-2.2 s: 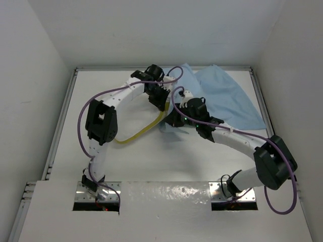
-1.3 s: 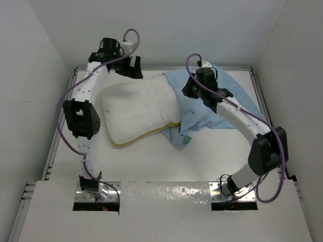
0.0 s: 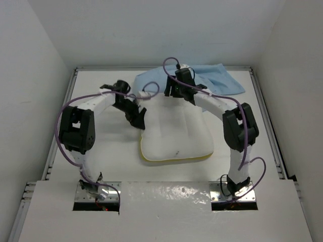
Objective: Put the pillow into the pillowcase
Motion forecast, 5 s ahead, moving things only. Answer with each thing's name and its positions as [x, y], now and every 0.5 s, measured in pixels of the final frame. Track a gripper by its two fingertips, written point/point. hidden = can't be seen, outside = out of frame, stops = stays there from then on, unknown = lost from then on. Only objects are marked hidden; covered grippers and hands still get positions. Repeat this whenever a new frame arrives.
white pillow with yellow edge: [175, 127] [175, 127] [175, 127] [174, 118] [173, 106] [172, 97] [171, 107] [166, 114] [158, 126] [143, 138] [142, 131]
blue and green pillowcase: [191, 86] [187, 88] [187, 88] [182, 85] [167, 84] [142, 88] [137, 93] [134, 96] [130, 100] [127, 100] [131, 98]
robot's left gripper: [141, 122]/[144, 129] [126, 102]/[134, 104] [133, 104]/[137, 104] [140, 107]/[140, 107] [138, 105]/[138, 105] [138, 105]/[138, 105] [132, 91]/[137, 99] [141, 79]/[150, 86] [143, 93]/[143, 93] [143, 101]/[145, 103] [149, 90]/[149, 90]
robot's right gripper: [165, 92]/[175, 93] [149, 101]/[164, 99] [141, 119]/[157, 116] [150, 115]/[150, 115] [152, 91]/[153, 91] [150, 94]/[150, 94] [149, 93]/[160, 93] [168, 70]/[181, 70] [166, 110]/[167, 110] [158, 118]/[167, 118] [157, 113]/[157, 113]

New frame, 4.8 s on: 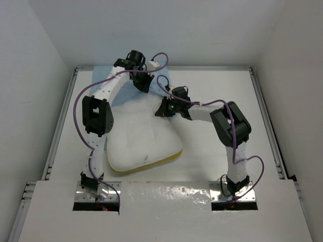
white pillow with yellow edge: [142, 132] [143, 129] [150, 125] [161, 119] [161, 117] [159, 111] [153, 102] [149, 97] [151, 102] stops
blue and green pillowcase: [128, 99] [134, 97] [139, 94] [143, 91] [147, 90] [147, 89] [147, 88] [146, 89] [146, 92] stops
robot's left gripper: [149, 92]/[149, 93] [154, 94]/[154, 94] [159, 110]/[159, 110] [123, 97]/[129, 100] [110, 119]/[122, 120] [127, 125]/[127, 125] [128, 116]/[128, 116] [115, 116]/[115, 116] [90, 90]/[99, 94] [155, 95]/[160, 107] [160, 113]/[163, 125]
robot's right gripper: [156, 115]/[156, 115] [157, 112]/[157, 112] [172, 96]/[172, 96] [176, 90]/[185, 90] [130, 128]/[145, 119] [138, 120]/[138, 120] [130, 79]/[130, 79] [119, 85]/[134, 82] [141, 85]/[154, 80] [196, 89]/[206, 91] [186, 94]/[192, 96]

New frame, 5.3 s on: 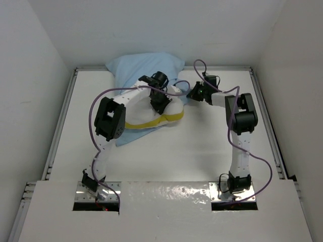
white pillow with yellow edge: [149, 99] [143, 93] [144, 96] [143, 99] [143, 99] [142, 96] [132, 72] hidden hidden hidden hidden
blue and green pillowcase: [146, 91] [144, 92] [144, 93] [144, 94] [144, 94] [143, 92] [134, 79] [137, 74] [134, 57] [140, 53] [136, 67]
robot's left gripper: [161, 113]/[161, 113] [150, 89]/[150, 89] [149, 98]/[158, 107] [78, 98]/[94, 99] [95, 124]/[107, 125] [113, 125]/[113, 125] [79, 37]/[79, 37] outside outside outside outside
robot's right gripper: [187, 96]/[187, 96] [174, 110]/[174, 110] [179, 120]/[179, 120] [179, 121]/[179, 121] [179, 121]/[179, 121] [180, 121]/[180, 121] [184, 45]/[184, 45] outside [227, 14]/[227, 14] outside outside

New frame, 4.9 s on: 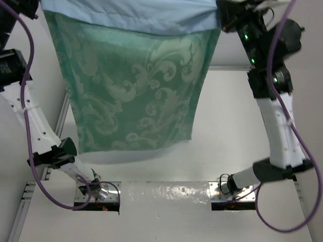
white pillow with yellow edge: hidden hidden hidden hidden hidden [132, 119] [161, 125] [164, 126] [164, 125] [162, 123] [164, 117]
blue and green pillowcase: [133, 70] [150, 57] [159, 56] [138, 88] [120, 116] [130, 120] [162, 128] [166, 129] [166, 127] [168, 124] [170, 119]
robot's left gripper: outside [82, 4]/[82, 4] [78, 10]/[78, 10] [66, 105]/[66, 105] [57, 110]/[57, 110] [45, 97]/[45, 97] [81, 71]/[95, 74] [108, 114]/[115, 115] [116, 120]/[123, 120] [124, 122]/[124, 122] [112, 98]/[112, 98]
robot's right gripper: outside outside [227, 23]/[227, 23] [166, 130]/[176, 118] [148, 104]/[162, 98] [162, 106]/[162, 106] [188, 104]/[206, 102] [146, 104]/[154, 101] [130, 120]/[140, 116] [129, 122]/[142, 117] [141, 109]/[141, 109]

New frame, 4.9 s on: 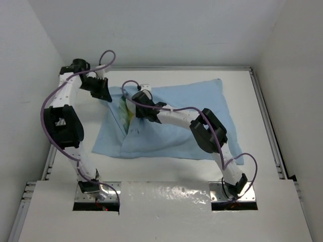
white pillow with yellow edge: [161, 121] hidden [157, 113] [157, 113] [157, 113] hidden hidden hidden hidden hidden hidden
blue and green pillowcase: [169, 122] [166, 118] [166, 118] [166, 118] [166, 118] [163, 104] [175, 89] [162, 116] [158, 120] stops
robot's left gripper: [113, 101]/[113, 101] [123, 94]/[123, 94] [94, 89]/[106, 91] [85, 134]/[99, 136] [90, 133]/[102, 135] [104, 122]/[104, 122] [32, 41]/[32, 41] [43, 46]/[43, 46] [88, 79]/[88, 79] [68, 74]/[84, 71] [74, 101]/[90, 101]
robot's right gripper: [139, 112]/[139, 112] [134, 104]/[134, 104] [145, 91]/[161, 89] [215, 134]/[232, 139] [220, 151]/[234, 159] [227, 134]/[227, 134] [287, 63]/[287, 63] [287, 71]/[287, 71] [223, 65]/[224, 65] [221, 65]/[237, 68] [226, 112]/[243, 119]

